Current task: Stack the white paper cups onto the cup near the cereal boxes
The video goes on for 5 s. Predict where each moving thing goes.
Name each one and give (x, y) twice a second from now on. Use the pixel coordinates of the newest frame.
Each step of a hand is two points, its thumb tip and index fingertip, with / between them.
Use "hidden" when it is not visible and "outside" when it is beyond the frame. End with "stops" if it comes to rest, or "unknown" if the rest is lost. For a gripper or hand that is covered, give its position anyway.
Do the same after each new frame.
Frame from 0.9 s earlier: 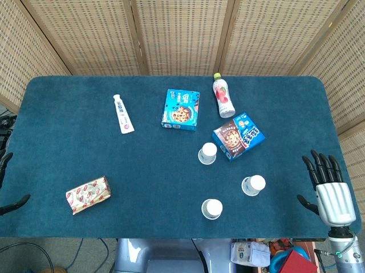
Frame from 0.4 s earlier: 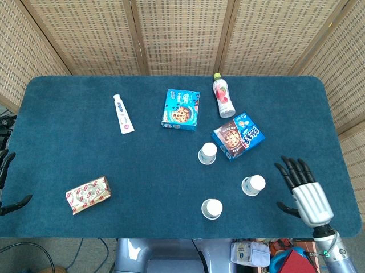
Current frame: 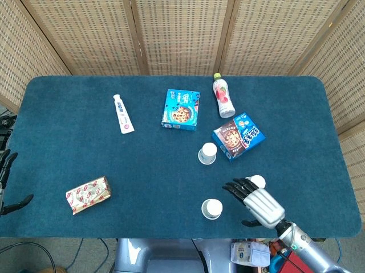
white paper cup: (212, 209) (212, 209) (212, 209) (209, 196) (211, 170) (221, 144) (218, 144) (216, 146) (212, 149) (208, 151) (208, 152)
right robot hand: (242, 222)/(223, 187) (223, 225)/(205, 196) (218, 218)/(205, 198) (214, 205)/(205, 186) (216, 180)/(209, 161) (223, 153)/(220, 134) (220, 151)/(216, 134) (217, 154)/(214, 135) (216, 159)/(209, 132) (218, 163)/(210, 128) (241, 185)/(228, 150)

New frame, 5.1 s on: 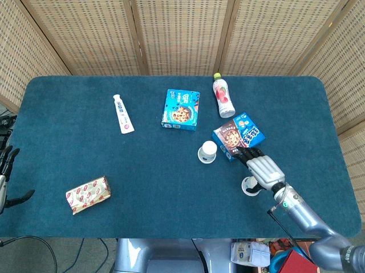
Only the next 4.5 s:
white paper cup: (253, 185) (253, 185) (253, 185) (246, 177) (233, 162) (217, 152) (210, 146) (210, 147) (208, 150) (208, 151)
right robot hand: (247, 190)/(233, 155) (256, 195)/(244, 165) (255, 193)/(248, 171) (248, 185)/(244, 167) (235, 170)/(231, 152) (219, 161)/(214, 143) (211, 154)/(208, 137) (211, 154)/(207, 137) (213, 157)/(204, 130) (215, 160)/(204, 128)

